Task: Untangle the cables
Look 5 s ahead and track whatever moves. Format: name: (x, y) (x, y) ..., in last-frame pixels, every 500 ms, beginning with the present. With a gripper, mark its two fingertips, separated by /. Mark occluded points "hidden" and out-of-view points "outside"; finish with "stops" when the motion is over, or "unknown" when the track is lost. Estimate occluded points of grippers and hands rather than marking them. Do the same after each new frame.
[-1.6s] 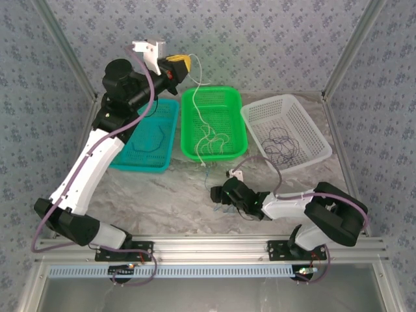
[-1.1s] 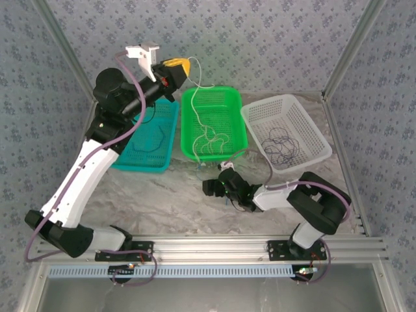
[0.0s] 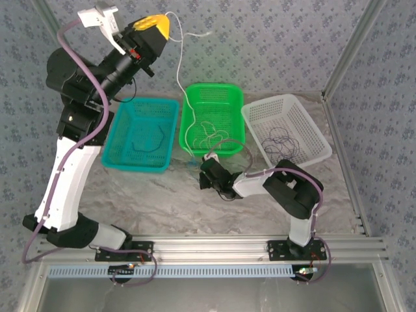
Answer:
white cable: (184, 88) (176, 79) (167, 70) (153, 68) (143, 71) (201, 58) (207, 102) (215, 122) (215, 128) stops
long blue cable: (195, 166) (196, 166) (196, 167) (198, 170) (200, 178) (202, 183) (207, 187) (215, 191) (222, 193) (224, 192) (226, 192)
short blue cable: (198, 168) (199, 168) (199, 168) (199, 171) (200, 180) (202, 185) (207, 188) (215, 194) (222, 195) (224, 195) (225, 195)
robot's left gripper: (165, 19)/(165, 19) outside outside outside outside (180, 11)/(180, 11) (206, 64)/(206, 64) (202, 98)/(214, 94) (192, 113)/(212, 116) (209, 166)/(221, 176) (210, 182)/(221, 191)
robot's right gripper: (205, 178)/(206, 178) (205, 178)/(206, 178) (206, 178)/(206, 178) (207, 177)/(207, 177) (211, 182)/(212, 182) (217, 188)/(217, 188) (223, 192)/(223, 192) (231, 198)/(231, 197) (235, 192)/(236, 192) stops

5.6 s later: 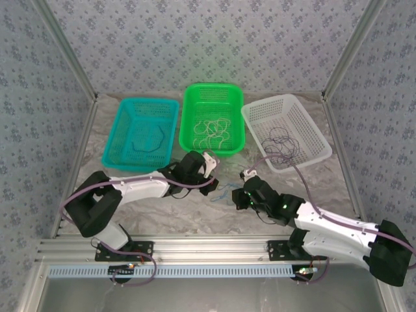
long blue cable: (226, 192) (224, 200) (224, 200) (223, 200) (223, 202) (223, 203) (222, 200) (222, 197) (222, 197) (221, 195) (216, 190)
short blue cable: (225, 194) (226, 203) (226, 203) (226, 203) (227, 205) (228, 207) (228, 206) (228, 203) (228, 204) (226, 204) (222, 202)
robot's left gripper: (218, 183)/(218, 183) (214, 175)/(214, 175) (201, 180)/(210, 185) (194, 175)/(212, 185) (186, 177)/(205, 184) (176, 180)/(196, 186) (176, 180)/(194, 186) (193, 178)/(210, 187) (209, 179)/(222, 187) (219, 179)/(221, 180) (208, 174)/(208, 174)
robot's right gripper: (233, 193)/(235, 192) (237, 197)/(248, 195) (239, 199)/(252, 197) (230, 200)/(243, 194) (221, 198)/(229, 190) (217, 193)/(218, 193) (220, 172)/(221, 171) (213, 175)/(214, 175) (212, 170)/(213, 170) (215, 172)/(216, 172) (227, 181)/(227, 181)

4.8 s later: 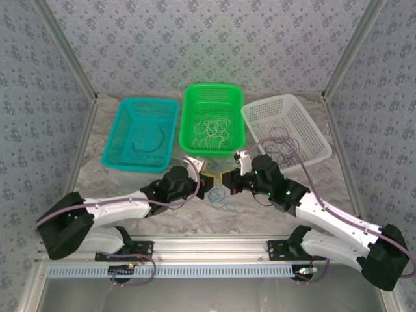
long blue cable: (218, 192) (213, 187) (210, 186) (208, 185) (209, 178) (209, 179) (211, 177) (211, 172) (210, 171) (208, 171) (203, 167)
short blue cable: (224, 203) (220, 201) (213, 202) (207, 202) stops
robot's left gripper: (215, 178)/(215, 178) (203, 174)/(203, 174) (199, 168)/(199, 168) (201, 169)/(201, 169) (199, 165)/(199, 165) (206, 166)/(206, 166) (204, 158)/(205, 158) (193, 155)/(194, 156) (175, 155)/(176, 156) (156, 150)/(158, 151) (137, 141)/(139, 142)
robot's right gripper: (220, 175)/(221, 175) (228, 185)/(229, 185) (237, 182)/(245, 181) (221, 182)/(237, 177) (228, 184)/(245, 178) (218, 181)/(236, 176) (225, 183)/(232, 182) (239, 190)/(241, 190) (250, 192)/(251, 192) (256, 191)/(258, 191) (256, 192)/(260, 191)

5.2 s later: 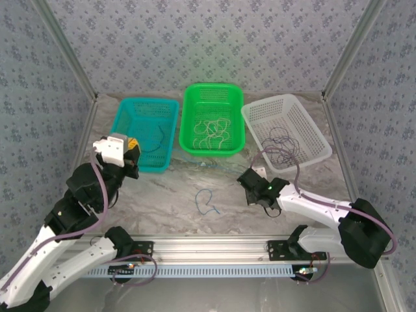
long blue cable: (201, 164) (198, 188) (198, 192) (203, 190) (208, 195) (210, 196) (210, 195) (201, 181) (183, 158) (164, 126) (144, 92)
robot's left gripper: (134, 139)/(137, 140) (129, 134)/(131, 135) (159, 137)/(164, 139) (203, 165)/(209, 171) (219, 174)/(224, 180) (218, 167)/(224, 176) (228, 177)/(231, 182) (215, 155)/(215, 155) (170, 114)/(170, 114) (147, 89)/(147, 89) (126, 66)/(126, 66)
robot's right gripper: (257, 192)/(258, 192) (252, 192)/(252, 192) (247, 188)/(248, 187) (233, 176)/(234, 175) (232, 175)/(232, 175) (234, 175)/(235, 175) (234, 176)/(234, 175) (230, 180)/(244, 172) (231, 182)/(249, 173) (229, 186)/(247, 177) (228, 186)/(247, 178)

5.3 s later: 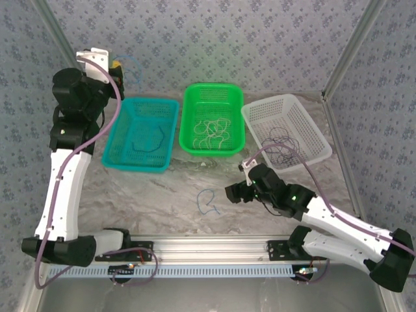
long blue cable: (134, 73) (138, 98) (149, 139) stops
short blue cable: (207, 202) (207, 202) (207, 202) (206, 199) (205, 189) (205, 175) (203, 166) (201, 166) stops
robot's left gripper: (117, 64)/(117, 64) (126, 85)/(126, 85) (122, 120)/(132, 118) (130, 144)/(147, 138) (167, 149)/(186, 154) (173, 163)/(190, 166) (180, 163)/(195, 165) (187, 163)/(201, 165) (194, 158)/(207, 163) (197, 154)/(210, 160) (204, 154)/(211, 157)
robot's right gripper: (228, 188)/(246, 179) (226, 193)/(243, 185) (218, 216)/(231, 205) (212, 215)/(218, 209) (212, 194)/(212, 194) (213, 179)/(214, 179) (209, 172)/(210, 172) (207, 173)/(207, 172) (206, 173)/(206, 172) (203, 175)/(203, 175) (207, 172)/(207, 172)

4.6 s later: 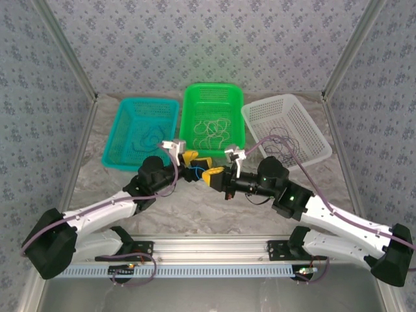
short blue cable: (198, 171) (200, 168) (204, 176) (208, 184) (206, 188) (204, 193) (201, 191) (200, 181) (201, 180) (200, 181) (204, 189)
robot's left gripper: (198, 153)/(210, 159) (207, 156)/(210, 157) (204, 162)/(204, 162) (194, 163)/(194, 163) (193, 165)/(193, 165) (194, 172)/(194, 172) (194, 166)/(194, 166) (196, 159)/(196, 159) (199, 158)/(199, 158) (201, 160)/(201, 160) (184, 148)/(199, 162)
robot's right gripper: (203, 175)/(204, 175) (207, 172)/(207, 172) (224, 168)/(224, 168) (223, 199)/(223, 198) (220, 204)/(221, 204) (215, 216)/(218, 215) (214, 201)/(224, 194) (216, 193)/(230, 182) (203, 189)/(219, 177) (198, 179)/(208, 168) (205, 182)/(205, 182)

